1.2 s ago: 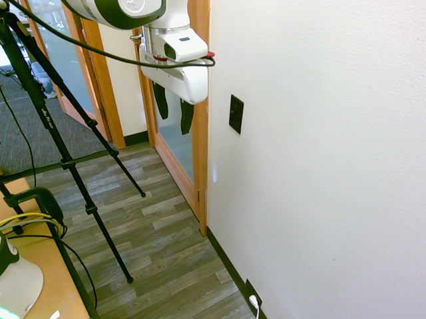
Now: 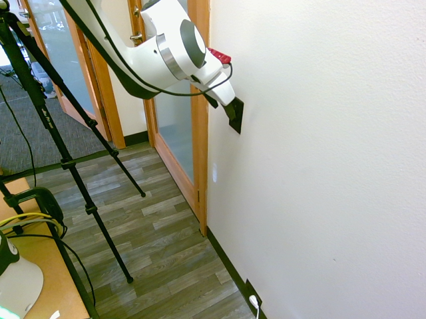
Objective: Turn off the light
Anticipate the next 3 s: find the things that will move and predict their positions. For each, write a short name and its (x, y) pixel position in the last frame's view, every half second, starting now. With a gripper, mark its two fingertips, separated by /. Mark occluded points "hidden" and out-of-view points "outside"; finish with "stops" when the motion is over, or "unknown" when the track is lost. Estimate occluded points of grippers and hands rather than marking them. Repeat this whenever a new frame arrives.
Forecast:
robot gripper: (216, 108)/(233, 119) (221, 108)/(235, 118) (228, 110)/(235, 115) (230, 114)/(235, 118) stops

